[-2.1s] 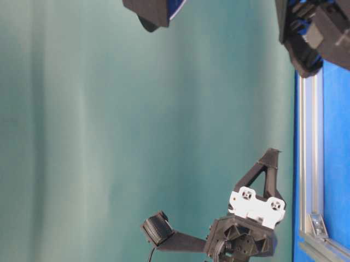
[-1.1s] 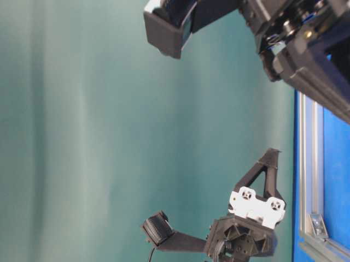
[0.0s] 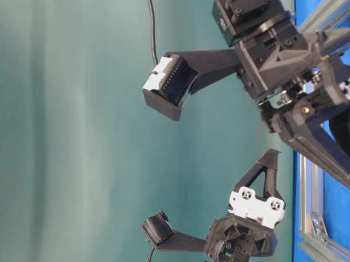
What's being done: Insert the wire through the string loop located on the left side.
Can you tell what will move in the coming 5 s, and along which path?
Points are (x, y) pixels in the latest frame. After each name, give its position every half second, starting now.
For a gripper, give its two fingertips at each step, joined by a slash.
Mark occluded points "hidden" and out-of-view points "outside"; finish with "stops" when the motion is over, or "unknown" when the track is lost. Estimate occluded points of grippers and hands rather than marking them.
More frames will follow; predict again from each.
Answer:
left gripper: (278, 151)/(272, 148) (278, 151)/(272, 148) (278, 151)/(272, 148) (278, 151)/(272, 148) (278, 151)/(272, 148) (278, 151)/(272, 148) (279, 151)/(272, 149) (282, 165)/(276, 163) (289, 222)/(283, 220) outside outside

